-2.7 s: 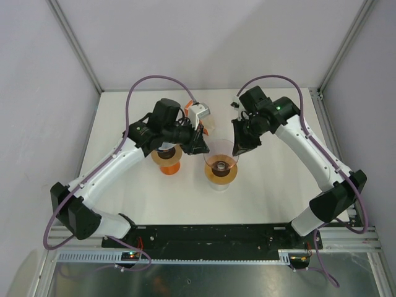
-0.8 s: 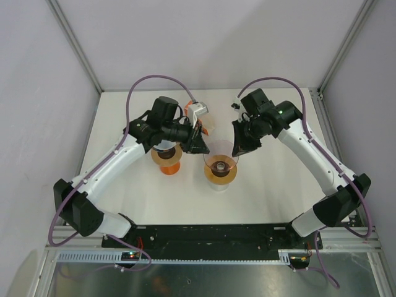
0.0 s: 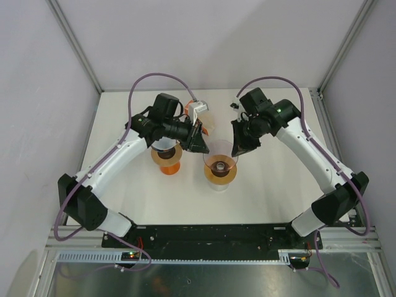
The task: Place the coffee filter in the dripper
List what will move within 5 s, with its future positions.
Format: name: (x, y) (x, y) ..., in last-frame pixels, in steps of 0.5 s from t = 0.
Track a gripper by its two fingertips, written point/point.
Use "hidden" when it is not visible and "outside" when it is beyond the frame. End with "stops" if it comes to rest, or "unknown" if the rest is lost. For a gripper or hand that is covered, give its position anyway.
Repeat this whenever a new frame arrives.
pink transparent dripper: (220, 156) (219, 156) (218, 156) (217, 156) (218, 158) (218, 159) (218, 159) (219, 160) (219, 162) stops
robot's left gripper: (209, 152)/(210, 152) (207, 151)/(208, 152) (207, 151)/(207, 151) (205, 151)/(206, 152) (206, 154)/(207, 154) (207, 155)/(208, 156) (208, 156)/(208, 157) (209, 157)/(209, 158) (209, 159)/(209, 159) stops

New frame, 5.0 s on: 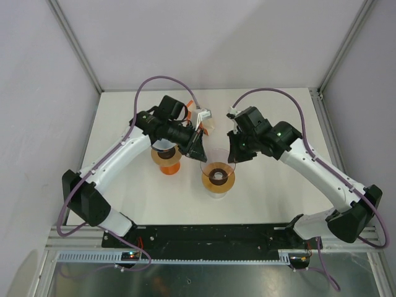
pink transparent dripper: (218, 165) (215, 162) (214, 158) (231, 150) (251, 140) stops
clear glass stand with wooden collar: (218, 180) (214, 177) (213, 171) (229, 165) (247, 157) stops
robot's left gripper: (207, 161)/(207, 161) (208, 157)/(211, 160) (211, 142)/(216, 148) (210, 121)/(216, 128) (203, 116)/(210, 123) (201, 115)/(208, 122) (193, 110)/(200, 117) (156, 101)/(167, 109) (140, 113)/(153, 119) stops
robot's right gripper: (229, 161)/(229, 161) (226, 158)/(226, 158) (226, 154)/(226, 154) (239, 148)/(239, 148) (264, 142)/(264, 142) (263, 142)/(273, 144) (256, 120)/(271, 119) (209, 97)/(222, 90) (199, 110)/(205, 105) (204, 118)/(210, 113) (205, 123)/(210, 118)

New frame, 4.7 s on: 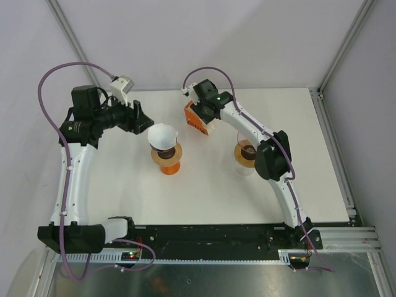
white paper coffee filter: (202, 118) (202, 118) (202, 117) (201, 116) (197, 110) (194, 106) (196, 118) (198, 140) (198, 143) (201, 142) (205, 141)
robot's left gripper: (141, 115)/(153, 121) (141, 115)/(153, 122) (141, 115)/(153, 122) (141, 115)/(153, 122) (142, 115)/(154, 122) (141, 112)/(155, 122) (160, 112)/(172, 131) (178, 127)/(184, 144) (189, 141)/(189, 141) (199, 140)/(199, 140) (203, 135)/(203, 135)
robot's right gripper: (206, 120)/(211, 115) (205, 123)/(209, 119) (204, 121)/(205, 120) (205, 122)/(205, 122) (204, 107)/(204, 107) (208, 102)/(208, 102) (216, 122)/(216, 122) (218, 138)/(218, 138) (217, 142)/(217, 142) (225, 150)/(232, 127) (209, 162)/(207, 142)

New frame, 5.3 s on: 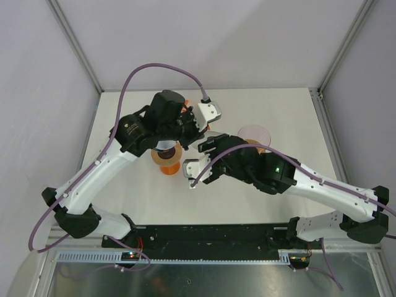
white paper coffee filter: (207, 140) (206, 140) (208, 139) (223, 126) hidden hidden (257, 139) stops
robot's left gripper: (204, 136)/(204, 136) (203, 131)/(203, 131) (202, 126)/(202, 126) (197, 98)/(206, 111) (193, 92)/(203, 104) (194, 99)/(204, 111) (194, 99)/(204, 111) (194, 98)/(204, 110) (192, 102)/(202, 115) (178, 104)/(189, 116) (178, 104)/(189, 116)
robot's right gripper: (210, 156)/(208, 138) (215, 149)/(214, 146) (212, 146)/(212, 146) (220, 142)/(220, 142) (253, 128)/(253, 128) (250, 141)/(250, 141) (246, 145)/(249, 143) (239, 142)/(248, 135) (252, 126)/(252, 126) (254, 141)/(254, 141) (252, 147)/(252, 147)

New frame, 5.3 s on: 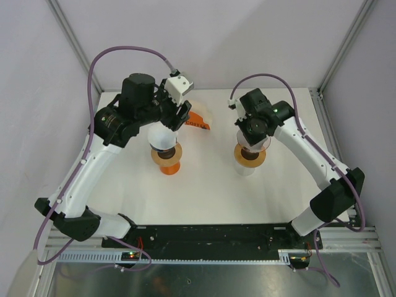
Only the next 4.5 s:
robot's left gripper: (178, 104)/(189, 116) (178, 104)/(190, 116) (178, 104)/(190, 116) (178, 104)/(190, 116) (178, 104)/(189, 116) (178, 104)/(190, 116) (177, 102)/(190, 117) (164, 112)/(164, 112) (164, 139)/(164, 139) (164, 146)/(164, 146)
robot's right gripper: (250, 142)/(250, 142) (255, 144)/(255, 144) (255, 147)/(255, 147) (254, 149)/(254, 149) (253, 150)/(253, 150) (251, 143)/(251, 143) (252, 132)/(252, 132) (271, 114)/(271, 114) (292, 122)/(292, 122) (292, 124)/(292, 124)

